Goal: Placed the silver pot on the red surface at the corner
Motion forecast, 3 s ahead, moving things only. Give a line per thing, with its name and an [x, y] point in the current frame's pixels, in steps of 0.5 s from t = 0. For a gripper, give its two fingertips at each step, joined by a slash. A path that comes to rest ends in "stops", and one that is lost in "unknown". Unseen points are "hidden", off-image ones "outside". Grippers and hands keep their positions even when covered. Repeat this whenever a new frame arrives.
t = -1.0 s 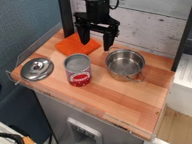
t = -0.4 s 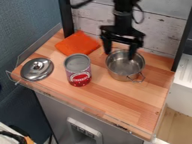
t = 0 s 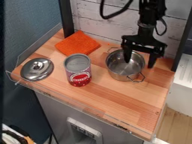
silver pot: [125, 65] [125, 64] [125, 62] [115, 42] [77, 31] [74, 37] [71, 43]
black robot gripper: [127, 63]/[150, 68] [133, 66]/[147, 70] [139, 69]/[144, 71] [129, 45]/[134, 47] [91, 33]/[95, 35] [87, 39]/[91, 40] [83, 44]/[87, 46]

